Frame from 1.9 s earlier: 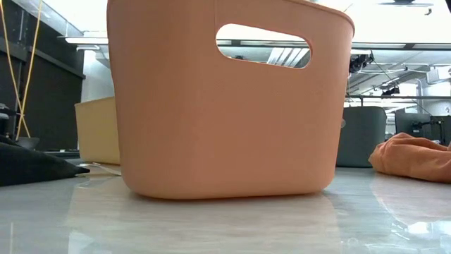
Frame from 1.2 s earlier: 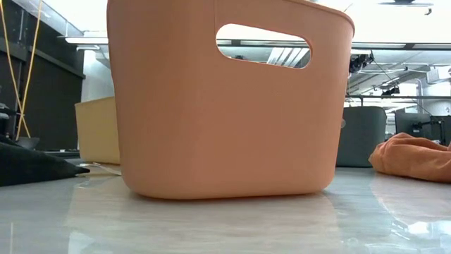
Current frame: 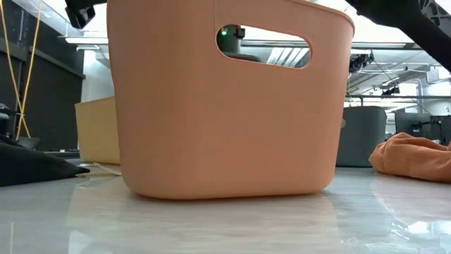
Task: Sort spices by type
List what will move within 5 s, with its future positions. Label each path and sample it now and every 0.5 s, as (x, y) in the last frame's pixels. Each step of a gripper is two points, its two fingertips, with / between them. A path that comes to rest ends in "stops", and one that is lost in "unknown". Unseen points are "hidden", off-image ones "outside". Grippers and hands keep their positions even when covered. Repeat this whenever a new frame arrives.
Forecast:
right gripper: (201, 99)/(218, 102) (200, 104)/(217, 107) (208, 99)/(222, 102) outside outside outside outside outside (211, 14)/(225, 18) (213, 55)/(229, 58) (215, 98)/(233, 101)

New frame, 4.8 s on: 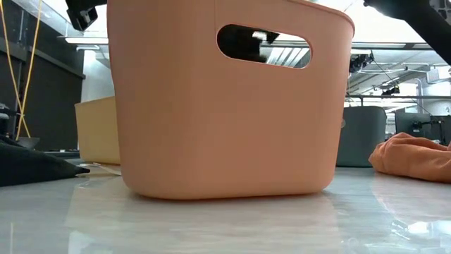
right gripper: (215, 95)/(233, 99) (215, 101)/(233, 105) (217, 108)/(234, 112) (225, 101)/(238, 104) (230, 78)/(241, 82) (233, 43)/(244, 51) (234, 32)/(244, 41) (232, 34)/(243, 42) (231, 33)/(241, 42) (230, 33)/(240, 42) (224, 32)/(236, 40)

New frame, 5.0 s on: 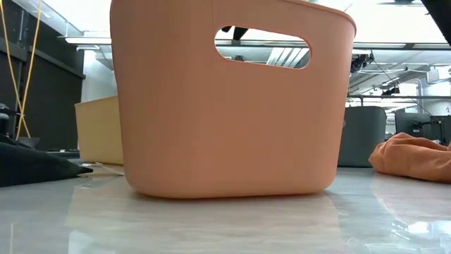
right gripper: (224, 32)/(236, 40) (223, 31)/(235, 40) (222, 31)/(234, 39) (221, 32)/(234, 39) (210, 28)/(223, 34) (208, 28)/(220, 34) (208, 29)/(220, 35) (208, 30)/(220, 35) (208, 30)/(221, 36) (210, 31)/(225, 36) (203, 21)/(217, 27)

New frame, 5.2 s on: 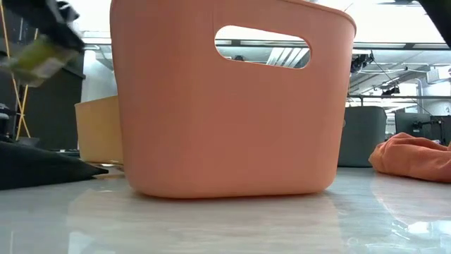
left gripper: (83, 49)/(69, 48) (159, 25)/(148, 28) (170, 13)/(159, 17) (172, 11)/(161, 15) (161, 19)/(152, 18) (133, 34)/(129, 18) (147, 21)/(140, 15) (160, 55)/(151, 52) (173, 88)/(162, 90) (173, 113)/(162, 115) (169, 126)/(159, 128)
right gripper: (197, 14)/(210, 20) (190, 18)/(204, 23) (200, 19)/(216, 24) (211, 23)/(228, 28) (212, 31)/(232, 36) (204, 57)/(228, 59) (187, 67)/(205, 74) (189, 69)/(206, 76) stops

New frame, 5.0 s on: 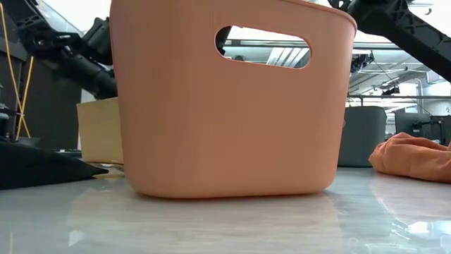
left gripper: (169, 126)/(159, 128) (170, 128)/(158, 130) (173, 126)/(155, 128) (180, 81)/(162, 83) (169, 39)/(155, 41) (159, 29)/(145, 31) (144, 25)/(132, 27) (140, 26)/(129, 28) (148, 23)/(137, 25) (145, 26)/(134, 28) (152, 43)/(141, 45)
right gripper: (190, 71)/(208, 78) (190, 70)/(207, 77) (189, 67)/(206, 74) (187, 64)/(204, 71) (190, 67)/(208, 74) (175, 52)/(190, 59) (159, 40)/(173, 47) (194, 34)/(209, 42) (253, 10)/(276, 16) (244, 41)/(293, 45) (213, 56)/(257, 56)

